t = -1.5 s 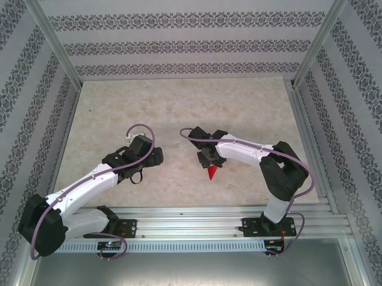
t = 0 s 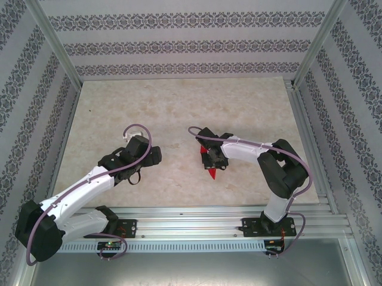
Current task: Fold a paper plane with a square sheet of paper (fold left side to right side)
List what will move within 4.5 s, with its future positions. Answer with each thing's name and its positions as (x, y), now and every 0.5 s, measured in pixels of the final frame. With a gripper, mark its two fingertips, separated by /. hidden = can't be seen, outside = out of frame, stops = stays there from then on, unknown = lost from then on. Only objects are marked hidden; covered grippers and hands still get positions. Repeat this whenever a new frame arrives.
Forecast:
red paper plane: (208, 159) (217, 132) (220, 108) (221, 111) stops
robot's left gripper: (134, 156)/(156, 153) (128, 152)/(150, 148) (126, 152)/(149, 148) (127, 153)/(150, 150) (127, 154)/(150, 150) (122, 149)/(145, 145) (95, 146)/(118, 138) (100, 143)/(122, 139) (113, 136)/(134, 137) (111, 131)/(132, 130)
robot's right gripper: (210, 166)/(212, 166) (220, 145)/(220, 145) (223, 115)/(223, 115) (222, 120)/(222, 120) (221, 121)/(224, 121) (227, 118)/(238, 117) (254, 134)/(276, 139) (250, 128)/(270, 130) (252, 125)/(272, 127) (253, 123)/(274, 125)

